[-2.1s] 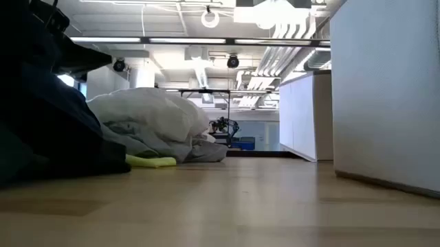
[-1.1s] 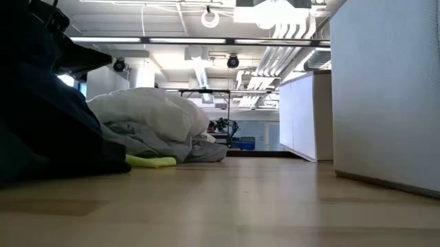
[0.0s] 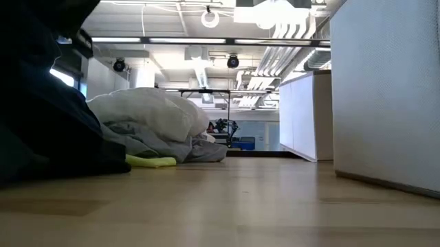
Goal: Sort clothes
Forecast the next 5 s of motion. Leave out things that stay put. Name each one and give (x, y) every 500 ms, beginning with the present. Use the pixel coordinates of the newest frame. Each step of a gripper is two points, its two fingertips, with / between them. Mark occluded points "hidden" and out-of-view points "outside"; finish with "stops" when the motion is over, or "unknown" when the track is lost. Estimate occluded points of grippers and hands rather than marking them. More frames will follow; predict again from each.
white garment: (151, 115) (151, 115) (151, 117) (155, 115) (182, 85) (203, 69) (225, 54) (239, 42) (223, 48) (230, 55) (186, 44)
gray garment: (153, 143) (153, 143) (152, 143) (148, 143) (143, 140) stops
robot's left gripper: outside (165, 63)/(165, 63) (164, 99)/(163, 100) (159, 135)/(158, 136) (215, 9)/(215, 9) outside outside outside outside outside outside
robot's right gripper: (342, 75)/(342, 75) (342, 75)/(342, 75) (342, 75)/(342, 75) (342, 75)/(342, 75) (342, 75)/(342, 75) (342, 75)/(342, 75) (342, 75)/(342, 75) (341, 52)/(341, 52) outside outside outside

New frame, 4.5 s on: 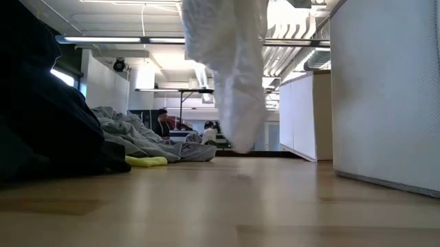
white garment: (230, 55) (186, 44) (197, 25) (280, 20) (323, 39) (330, 33) hidden hidden hidden hidden hidden
robot's left gripper: outside outside outside (228, 6)/(229, 2) (223, 13)/(225, 9) (224, 13)/(225, 9) (216, 11)/(217, 7) outside (168, 17)/(170, 12) (143, 81)/(146, 81) (130, 138)/(133, 143)
robot's right gripper: outside outside outside outside outside outside (325, 75)/(325, 75) (336, 93)/(343, 91) (321, 53)/(330, 55) outside/(292, 12) outside

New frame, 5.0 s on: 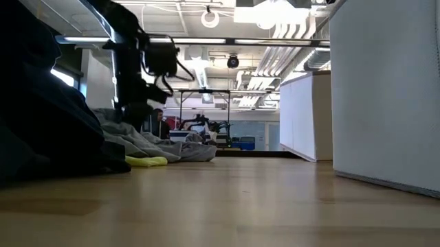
gray garment: (143, 141) (158, 112) (175, 92) (195, 86) (193, 85) (179, 96) (230, 76) (282, 57) (323, 48) (324, 74) hidden
robot's left gripper: (130, 138)/(133, 143) (157, 98)/(157, 99) (194, 1)/(194, 1) (198, 11)/(198, 11) (201, 12)/(201, 12) (213, 15)/(213, 15) outside (161, 21)/(163, 17) (162, 27)/(163, 24) (165, 22)/(167, 19) (165, 23)/(166, 19)
robot's right gripper: outside (270, 13)/(267, 24) (213, 22)/(217, 30) (219, 12)/(225, 24) (213, 21)/(220, 29) (187, 36)/(191, 38) (228, 1)/(229, 1) outside (321, 1)/(322, 1) (332, 105)/(333, 105) (341, 98)/(348, 98)

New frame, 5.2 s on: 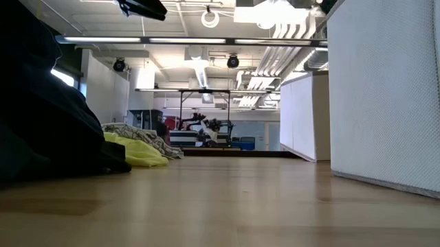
navy garment: (36, 84) (36, 84) (36, 84) (47, 107) (132, 87) (167, 82) (184, 82) (244, 22) hidden hidden hidden
robot's left gripper: (165, 17)/(166, 13) outside (59, 33)/(39, 21) (27, 108)/(24, 107) (177, 29)/(177, 29) outside outside outside (138, 1)/(139, 2) stops
robot's right gripper: (337, 71)/(347, 73) (308, 5)/(309, 18) outside outside outside outside/(224, 6) (182, 17)/(185, 22) outside outside outside outside

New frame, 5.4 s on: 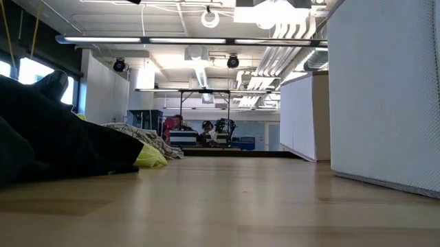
black garment: (60, 134) (60, 134) (60, 134) (60, 134) (61, 136) (80, 136) (130, 90) (157, 70) (169, 77) (229, 49) (316, 32)
robot's left gripper: outside/(140, 0) (140, 1)/(141, 1) outside (119, 24)/(116, 20) (92, 90)/(70, 81) (48, 140)/(45, 140) (170, 32)/(170, 32) outside (179, 13)/(179, 13) (144, 67)/(146, 67) (151, 70)/(152, 69)
robot's right gripper: outside outside outside outside outside/(200, 4) outside/(204, 11) (228, 31)/(230, 32) (181, 24)/(189, 32) (169, 15)/(170, 16) outside outside

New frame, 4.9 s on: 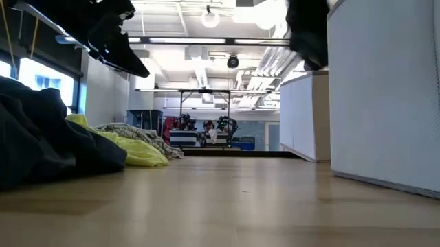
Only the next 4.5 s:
black garment: (311, 26) (330, 48) hidden hidden hidden hidden hidden hidden hidden (320, 69)
robot's left gripper: (148, 74)/(149, 73) (159, 58)/(160, 57) (157, 61)/(159, 60) stops
robot's right gripper: outside (328, 61)/(328, 61) (345, 113)/(346, 113) (342, 107)/(349, 106) (325, 73)/(333, 75) (337, 119)/(345, 118) (327, 85)/(335, 85) (344, 84)/(353, 82) (348, 108)/(351, 107) (338, 34)/(338, 34)

